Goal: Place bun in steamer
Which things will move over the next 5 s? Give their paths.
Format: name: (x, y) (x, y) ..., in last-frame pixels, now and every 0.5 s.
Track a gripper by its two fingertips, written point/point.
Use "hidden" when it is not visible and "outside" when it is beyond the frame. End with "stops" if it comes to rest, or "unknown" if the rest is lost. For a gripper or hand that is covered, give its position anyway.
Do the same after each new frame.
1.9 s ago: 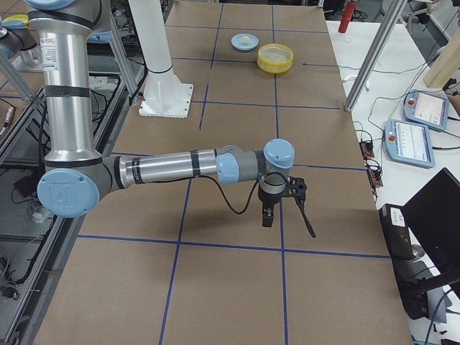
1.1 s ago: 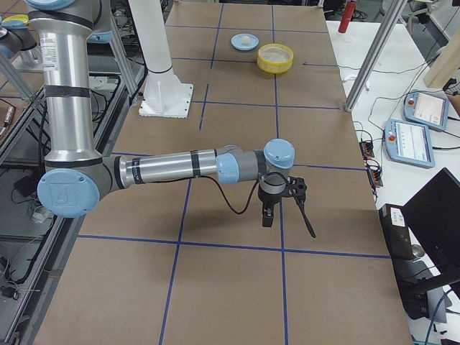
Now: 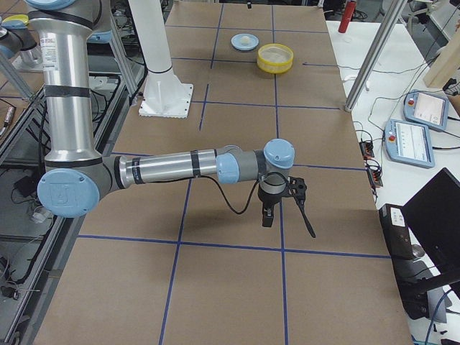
white bun: (245, 40) (245, 40) (245, 40) (245, 40) (245, 40) (245, 40) (245, 40) (251, 37) (256, 33) (261, 34) (267, 42)
robot's left gripper: (250, 8)/(249, 12) (249, 20)/(248, 26) (252, 30)/(251, 37) (249, 35)/(249, 42) (247, 37)/(246, 44) (245, 40)/(244, 47) (244, 42)/(243, 46) (244, 42)/(243, 42) (247, 33)/(247, 34) (263, 38)/(263, 39) (271, 51)/(271, 51)

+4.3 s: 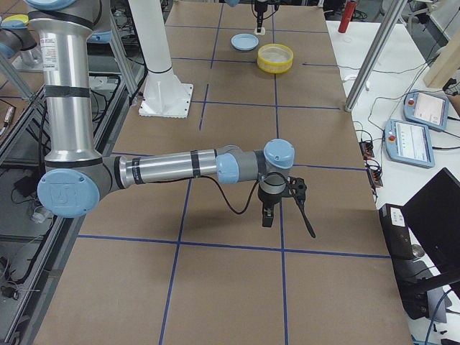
white bun: (259, 31) (265, 39) (271, 48) (274, 54) stops
robot's left gripper: (258, 35)/(258, 35) (269, 47)/(269, 48) (272, 56)/(272, 56) (273, 57)/(273, 59) (274, 53)/(273, 61) (274, 53)/(273, 61) (274, 53)/(273, 61) (273, 53)/(273, 61) (277, 46)/(276, 54) (285, 15)/(286, 22) outside/(283, 0)

